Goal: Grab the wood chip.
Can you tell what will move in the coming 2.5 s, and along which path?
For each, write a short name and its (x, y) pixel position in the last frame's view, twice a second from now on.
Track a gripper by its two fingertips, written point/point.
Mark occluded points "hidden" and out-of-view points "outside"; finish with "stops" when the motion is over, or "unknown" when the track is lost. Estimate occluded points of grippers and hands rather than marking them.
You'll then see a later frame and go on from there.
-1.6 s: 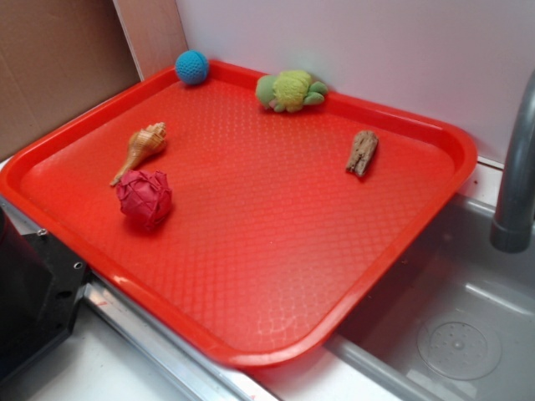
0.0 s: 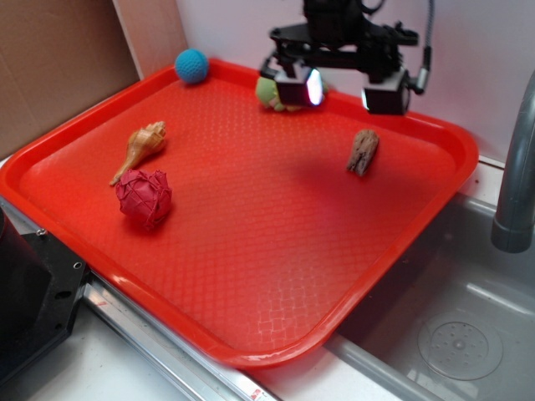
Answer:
brown wood chip: (362, 153) (359, 152) (357, 151) (348, 150) (323, 140) (206, 63)
robot's right gripper: (315, 104)/(383, 107) (326, 143)/(390, 147) (327, 151)/(389, 155) (335, 151)/(382, 154) (331, 153)/(363, 156) (213, 58)/(233, 60)

